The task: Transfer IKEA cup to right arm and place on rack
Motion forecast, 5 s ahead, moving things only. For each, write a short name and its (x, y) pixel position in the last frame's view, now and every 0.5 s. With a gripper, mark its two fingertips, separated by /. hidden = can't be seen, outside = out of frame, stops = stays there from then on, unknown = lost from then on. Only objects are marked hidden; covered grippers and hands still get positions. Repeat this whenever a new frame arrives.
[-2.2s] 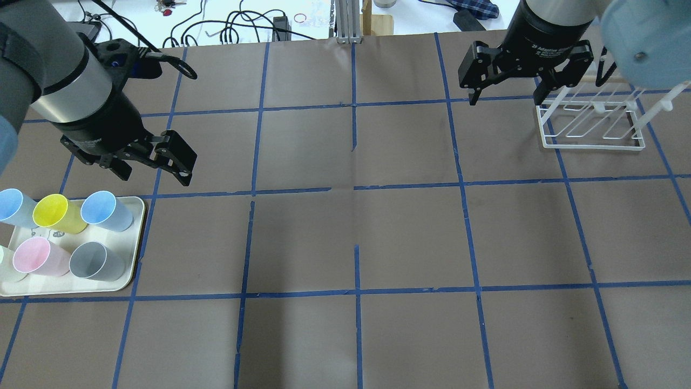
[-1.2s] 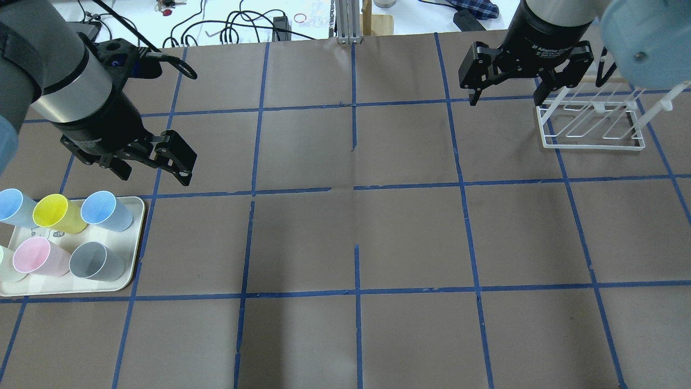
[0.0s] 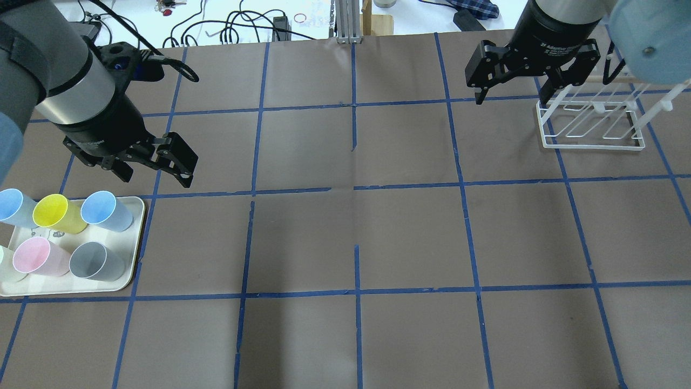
robot's left gripper: (132, 177)/(187, 182) (125, 172)/(179, 178) (67, 161)/(112, 173) (30, 167)/(67, 183) (46, 178)/(77, 196) (66, 192)/(91, 208) (67, 199)/(89, 214) (74, 201)/(94, 214) (80, 200)/(100, 213) (88, 206)/(100, 214) (95, 199)/(95, 200)
robot's right gripper: (481, 100)/(539, 100) (492, 96)/(550, 96) (517, 92)/(575, 88) (565, 92)/(622, 87) (598, 98)/(655, 94) (619, 111)/(675, 115) (618, 114)/(657, 131) (597, 104)/(611, 136) (581, 83)/(578, 126) (530, 66)/(526, 112) (490, 61)/(490, 107)

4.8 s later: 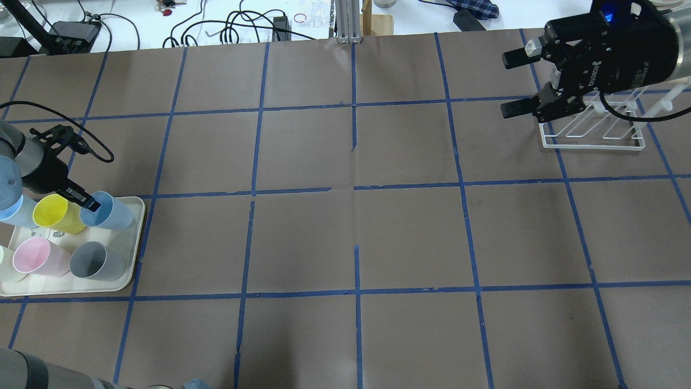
light blue plastic cup: (107, 212) (116, 184) (152, 155) (203, 122) (253, 95) (298, 77) (315, 73) (335, 72) (344, 71) stops
robot's left gripper: (94, 206)/(95, 207) (98, 183)/(99, 183) (141, 161)/(141, 161) (193, 142)/(193, 141) (244, 121)/(244, 119) (292, 106)/(292, 104) (307, 104)/(307, 102) (327, 104)/(327, 102) (338, 103)/(338, 101) stops
robot's right gripper: (504, 63)/(502, 109) (471, 47)/(470, 98) (423, 31)/(424, 88) (393, 36)/(398, 93) (374, 35)/(379, 97) (357, 39)/(363, 101) (357, 42)/(362, 103) (345, 42)/(351, 102) (340, 41)/(346, 102) (346, 33)/(351, 97) (344, 36)/(349, 93)

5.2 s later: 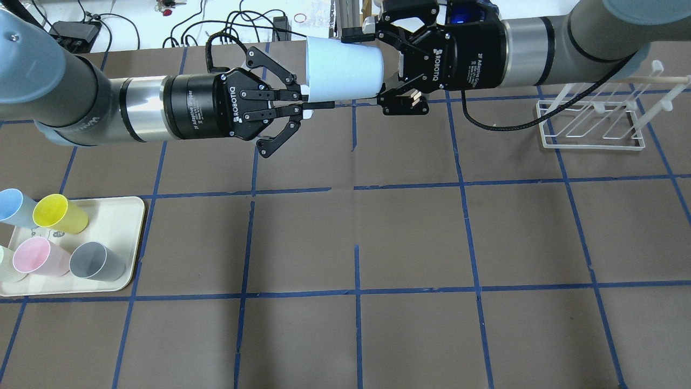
light blue plastic cup: (343, 70) (341, 70) (341, 66) (349, 78) (371, 116) (409, 151) (459, 152) (514, 126) (553, 108) (589, 95) (601, 102)
robot's left gripper: (336, 101)/(336, 99) (334, 100)/(334, 96) (323, 117)/(320, 70) (254, 131)/(248, 61) (186, 169)/(210, 123) (106, 166)/(153, 151) (114, 157)/(167, 148) (146, 175)/(200, 171) (139, 182)/(195, 180) stops
robot's right gripper: (342, 39)/(347, 91) (340, 42)/(346, 89) (340, 38)/(345, 86) (347, 38)/(354, 85) (359, 89)/(372, 123) (394, 135)/(414, 151) (445, 143)/(471, 143) (499, 120)/(529, 110) (548, 91)/(582, 77) (571, 91)/(606, 80) (583, 98)/(617, 89)

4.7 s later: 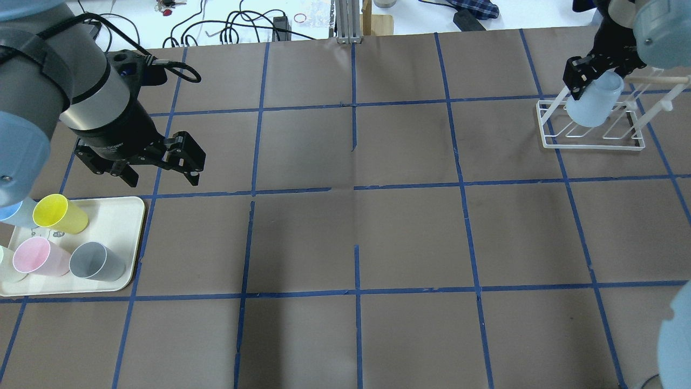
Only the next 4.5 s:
light blue plastic cup: (595, 98) (602, 103) (599, 105) (596, 104) (594, 115) (591, 122) stops
robot's right gripper: (577, 95)/(611, 84) (586, 99)/(620, 90) (583, 101)/(617, 93) (580, 101)/(613, 93) (574, 97)/(619, 85) (577, 88)/(624, 76) (554, 94)/(607, 79) (493, 108)/(551, 96) (468, 117)/(525, 109) (469, 118)/(528, 114)

